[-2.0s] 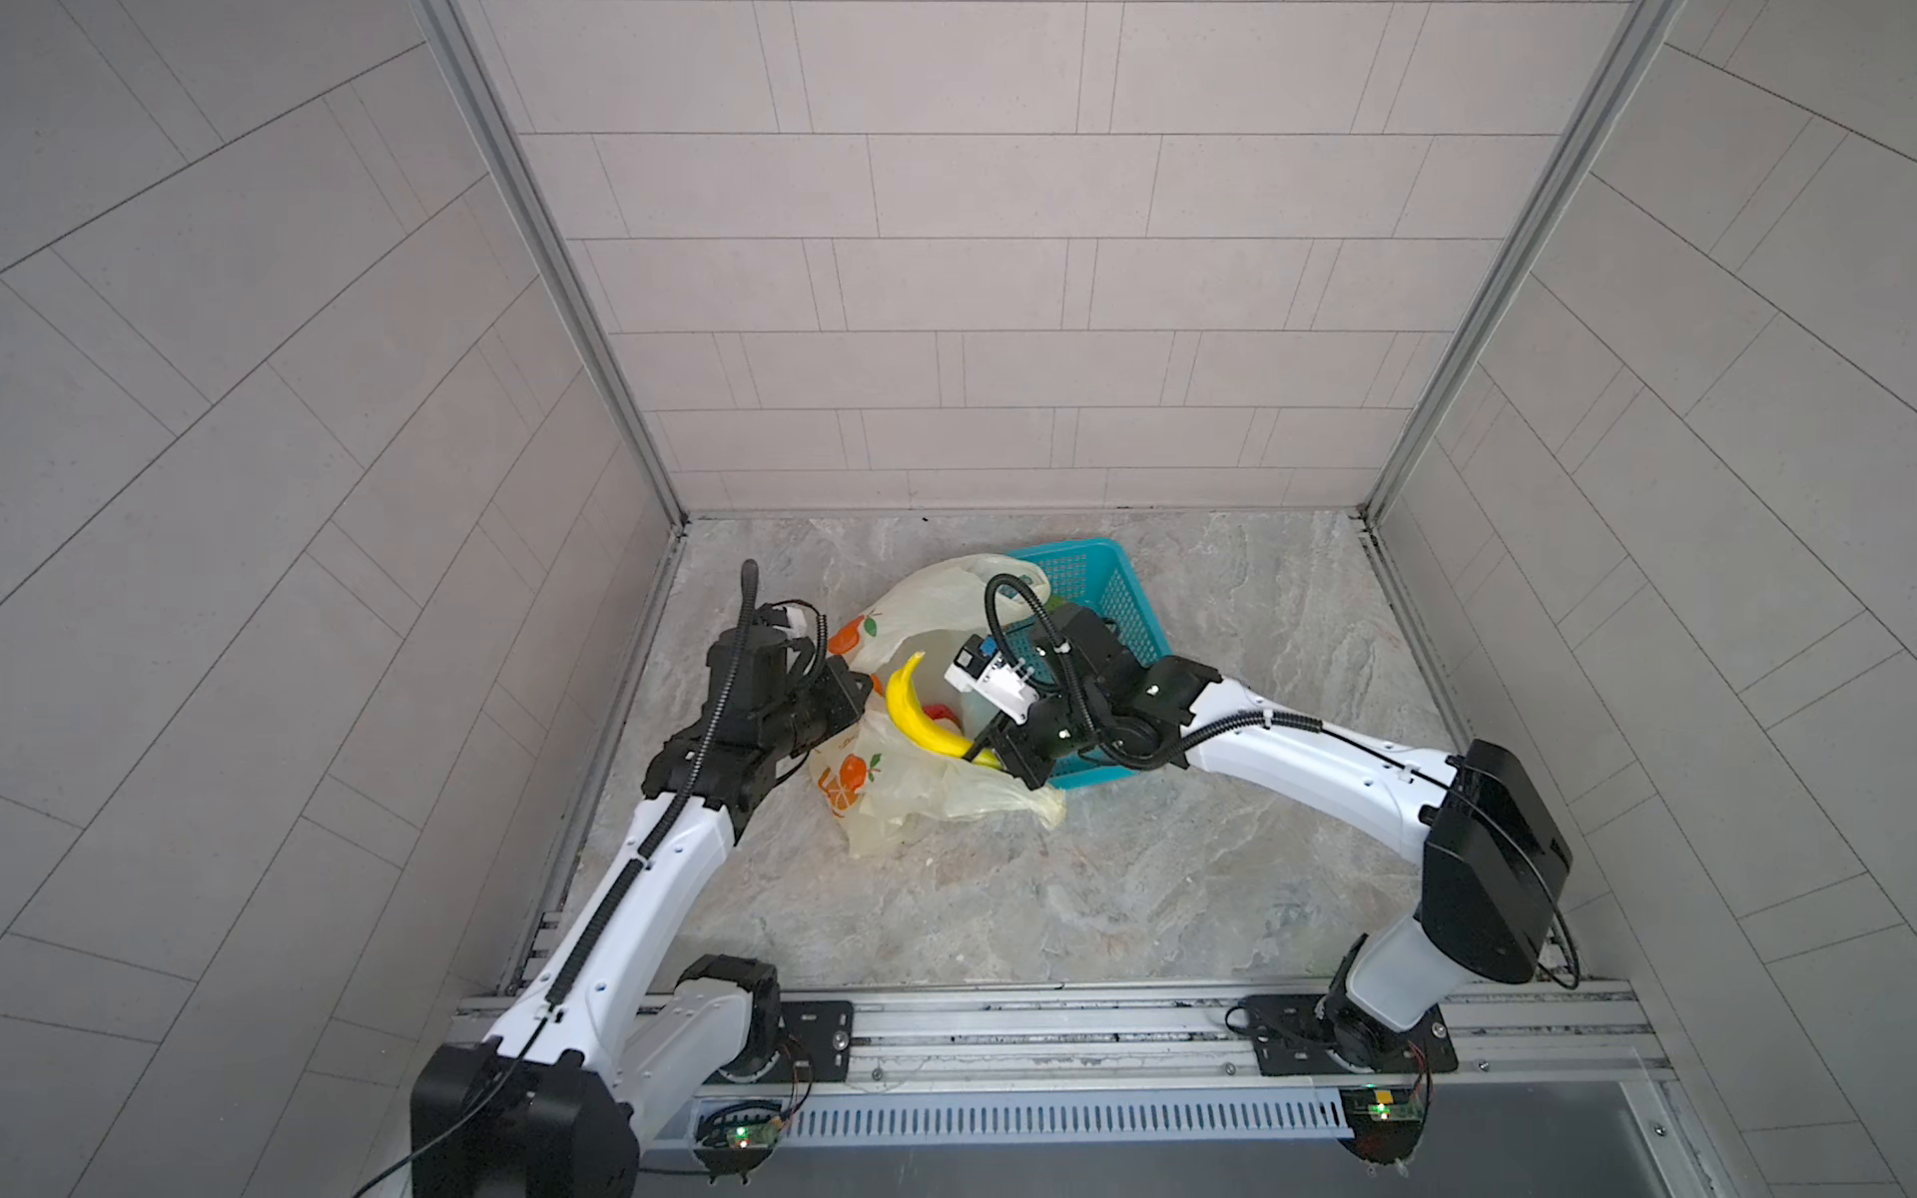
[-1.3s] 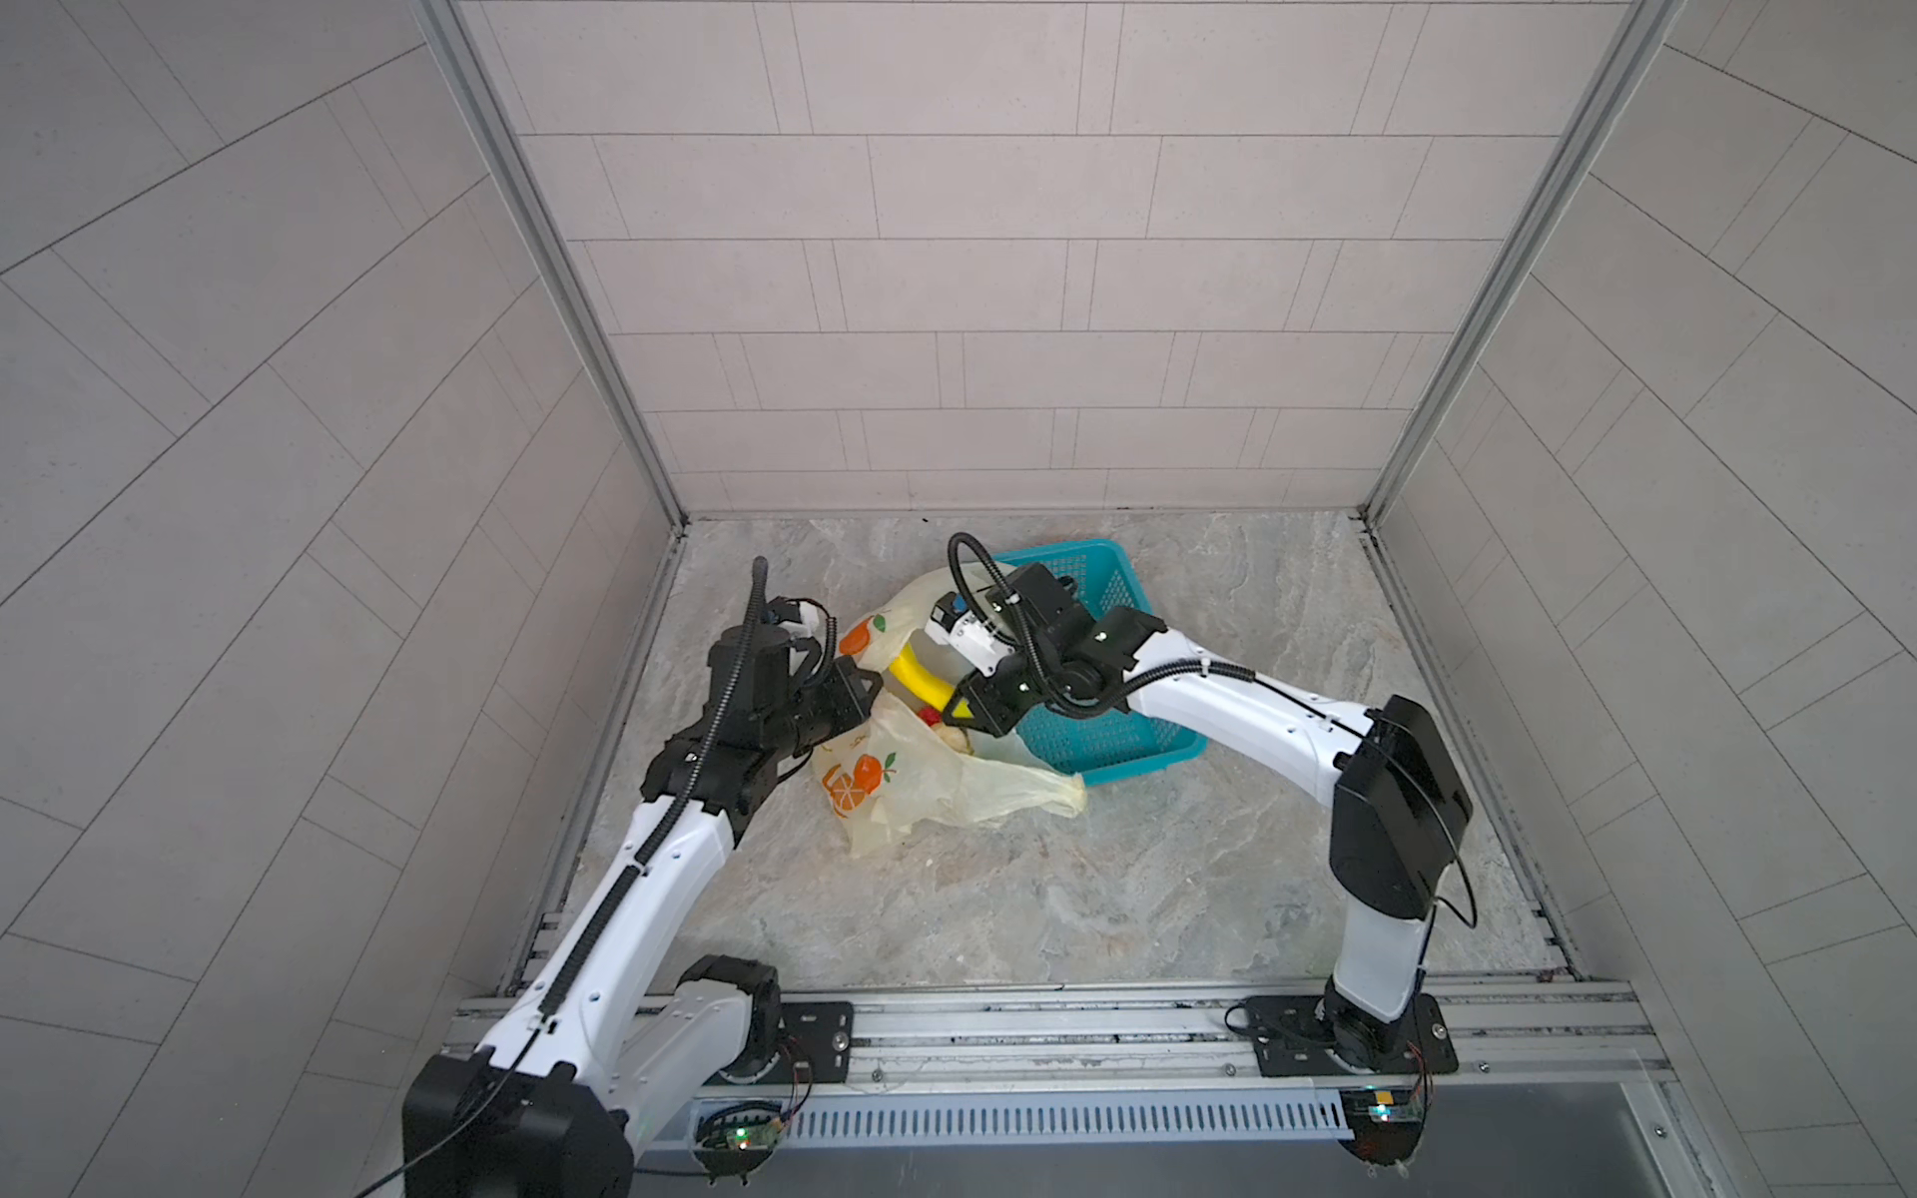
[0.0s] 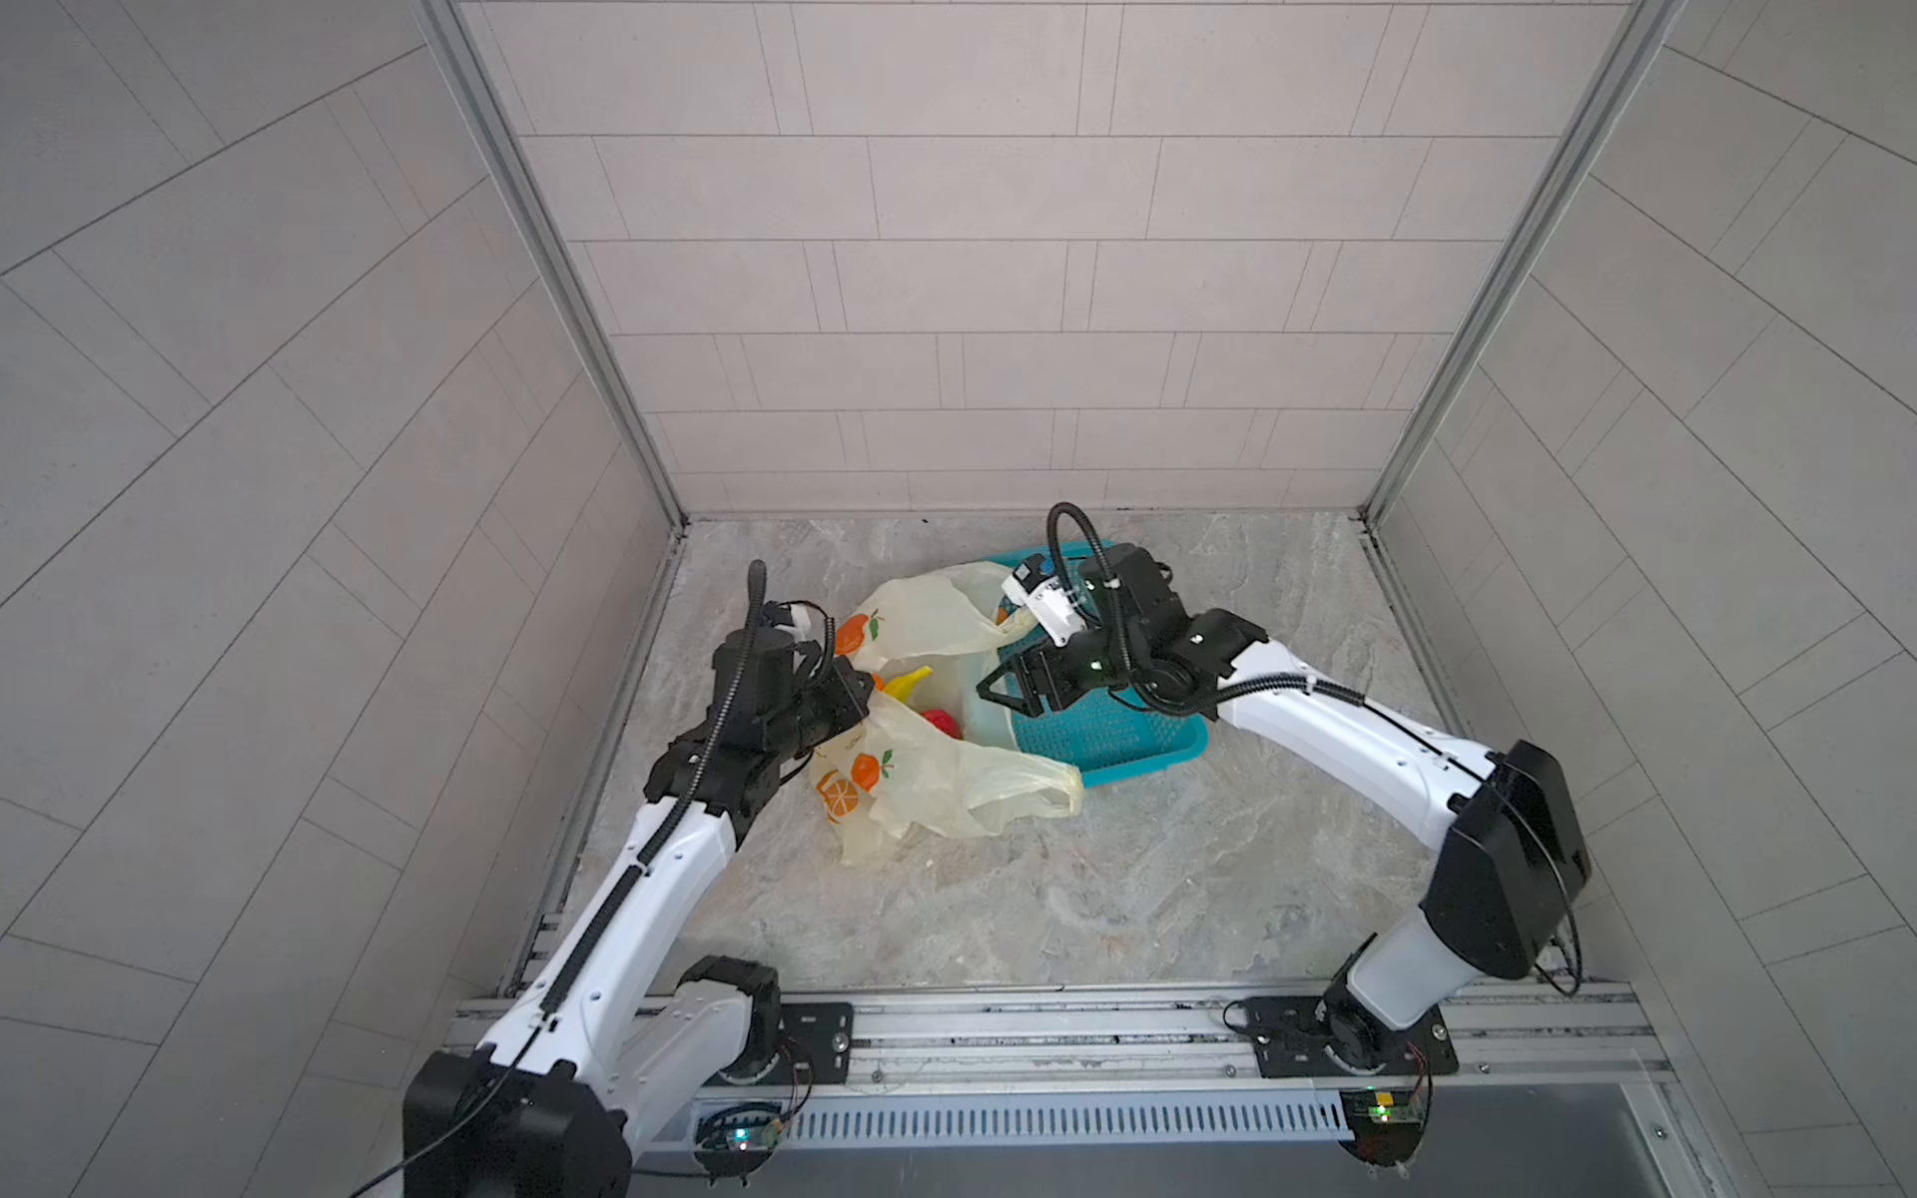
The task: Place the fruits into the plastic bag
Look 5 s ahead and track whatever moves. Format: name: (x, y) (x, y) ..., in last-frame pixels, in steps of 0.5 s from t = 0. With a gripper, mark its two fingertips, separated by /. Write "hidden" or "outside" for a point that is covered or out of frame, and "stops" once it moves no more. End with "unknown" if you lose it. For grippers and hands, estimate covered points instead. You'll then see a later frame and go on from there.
green-yellow mango: hidden hidden (1067, 627) (1069, 628) (1046, 624) (965, 658) (931, 701) hidden hidden hidden hidden
right gripper: (979, 692)/(1006, 653) (1023, 643)/(1037, 612) (1050, 623)/(1063, 600) (1056, 642)/(1082, 628) (1038, 645)/(1062, 630) (960, 684)/(983, 663) (931, 722)/(949, 701) (931, 733)/(949, 701) (998, 647)/(1027, 647) (1010, 616)/(1039, 618) (1000, 615)/(1023, 603)

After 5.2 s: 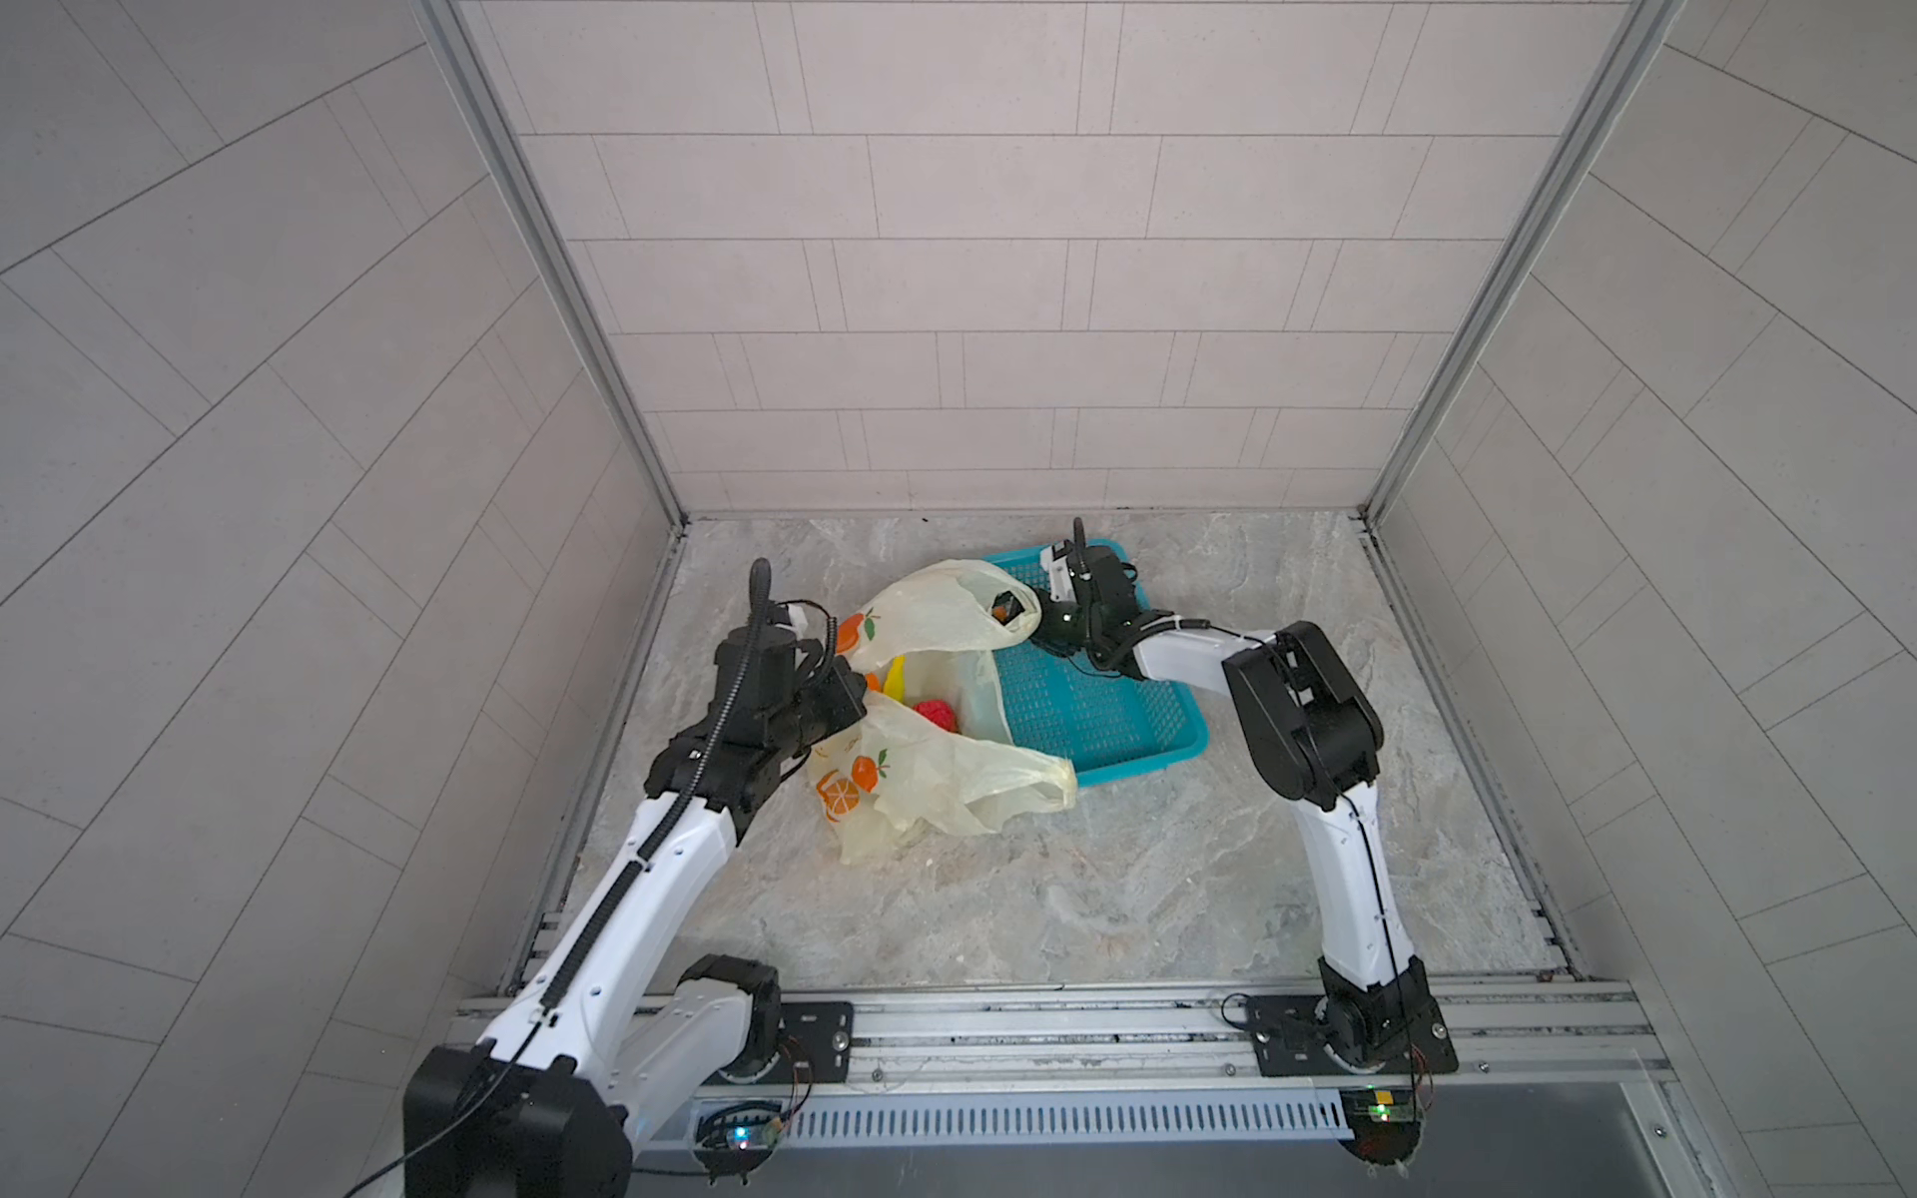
orange fruit: (997, 611) hidden hidden hidden hidden (948, 700) (912, 717) (920, 720) (935, 729) stops
plastic bag with orange print: (935, 713) (935, 710) (935, 713) (935, 713) (935, 713) (933, 714) (927, 715) (922, 714) (912, 707) (900, 686) (896, 674)
left gripper: (866, 683)/(860, 692) (866, 683)/(860, 692) (866, 683)/(860, 692) (866, 684)/(860, 693) (866, 685)/(860, 694) (862, 687)/(856, 696) (849, 693)/(843, 702) (842, 699)/(836, 708) (837, 686)/(831, 695) (852, 619)/(844, 630) (884, 584)/(857, 614)
right gripper: (995, 614)/(1015, 596) (991, 599)/(1012, 584) (991, 623)/(1003, 599) (975, 656)/(993, 631) (959, 689)/(982, 663) (939, 721)/(964, 694) (918, 717)/(943, 696) (985, 663)/(1014, 674) (1030, 639)/(1058, 665) (1057, 636)/(1082, 665) (1156, 620)/(1171, 656)

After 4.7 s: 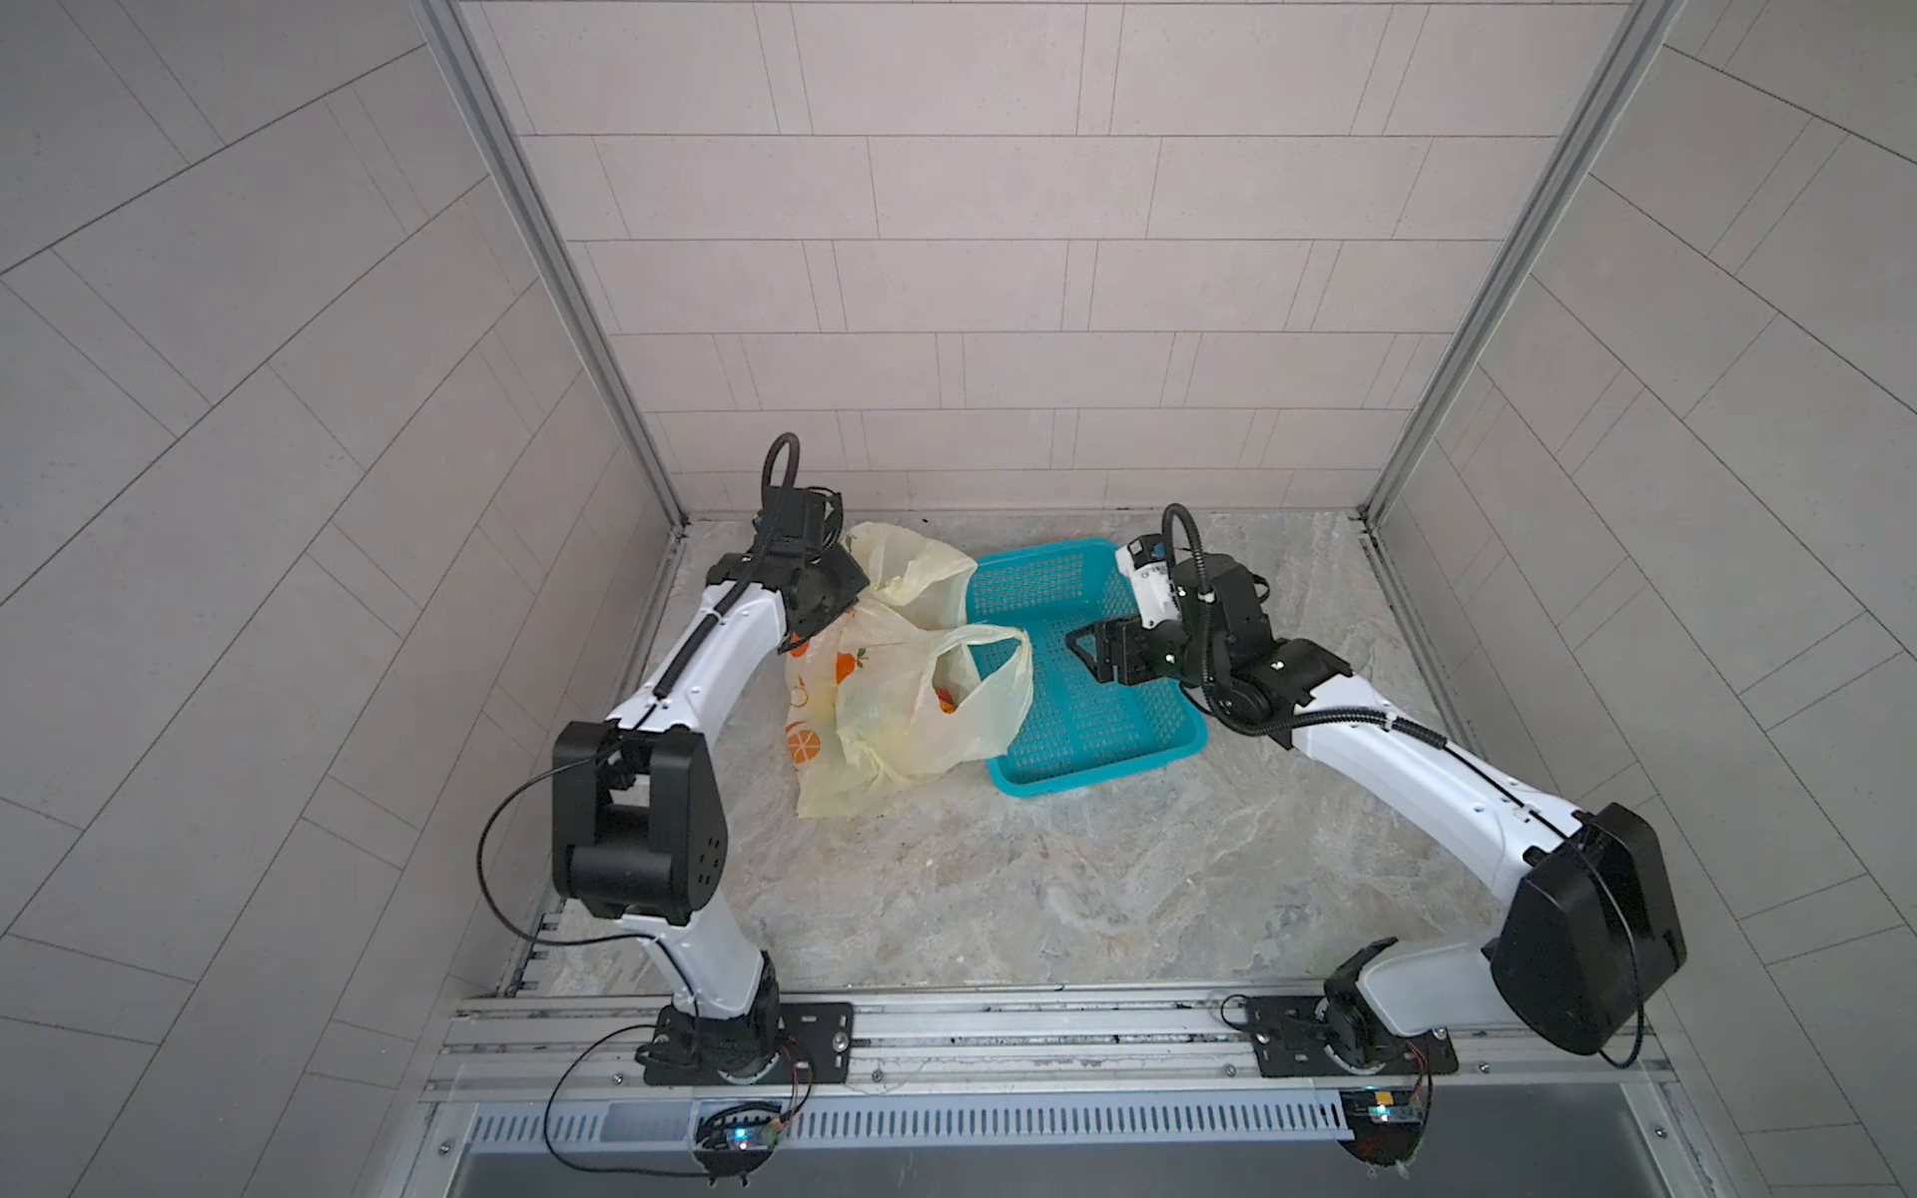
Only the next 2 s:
left gripper: (863, 581)/(854, 593) (850, 596)/(824, 621) (791, 632)/(764, 647) (769, 677)/(734, 685) (752, 713)/(710, 716)
right gripper: (1066, 635)/(1090, 665) (1185, 628)/(1193, 668) (1232, 649)/(1230, 692) (1243, 668)/(1240, 709) (1252, 683)/(1249, 722)

